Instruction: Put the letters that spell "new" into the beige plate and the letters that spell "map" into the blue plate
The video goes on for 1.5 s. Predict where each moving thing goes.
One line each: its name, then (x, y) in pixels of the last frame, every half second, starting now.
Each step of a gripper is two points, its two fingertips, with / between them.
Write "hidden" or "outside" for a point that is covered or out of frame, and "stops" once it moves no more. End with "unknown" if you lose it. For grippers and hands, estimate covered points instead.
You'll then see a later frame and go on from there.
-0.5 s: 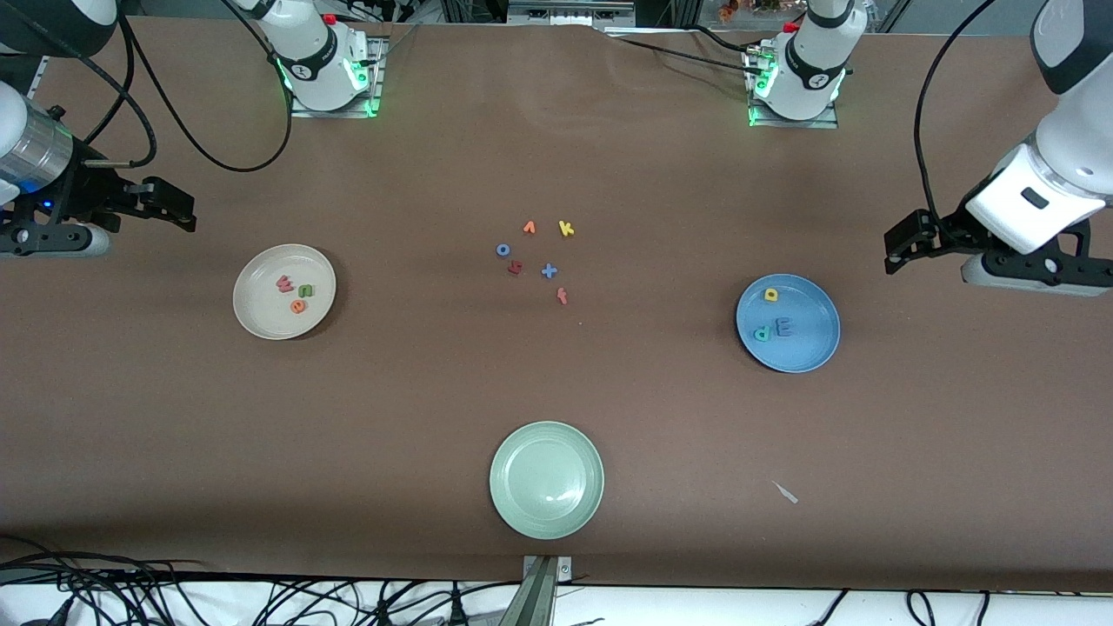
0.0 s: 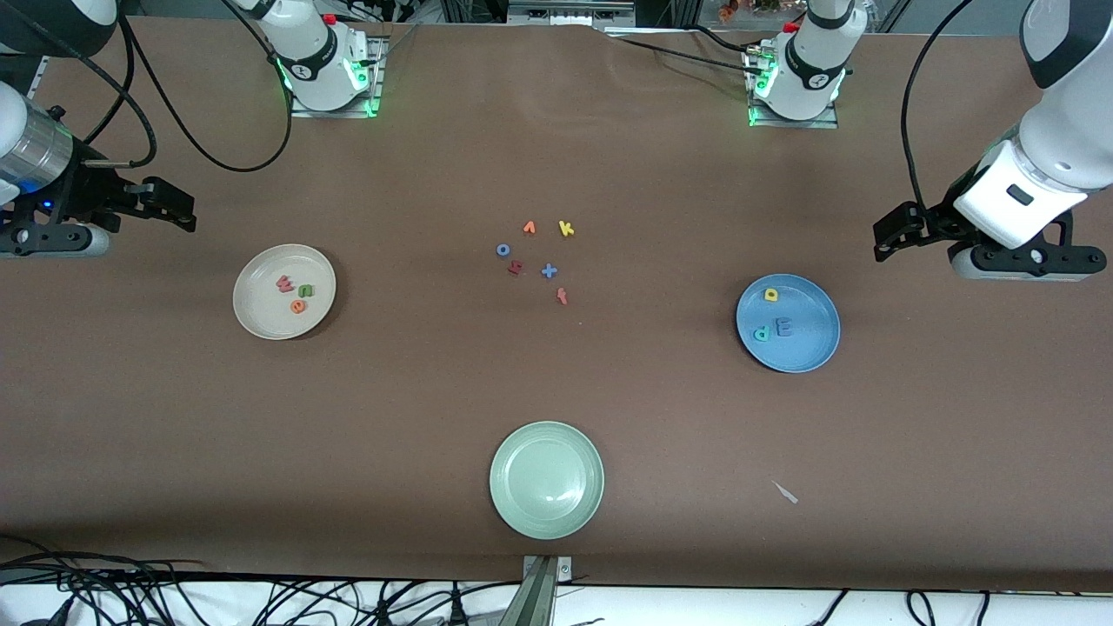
robot's left gripper: (878, 255)/(946, 257) (884, 244)/(952, 245) (888, 230)/(955, 230) (879, 226)/(947, 227)

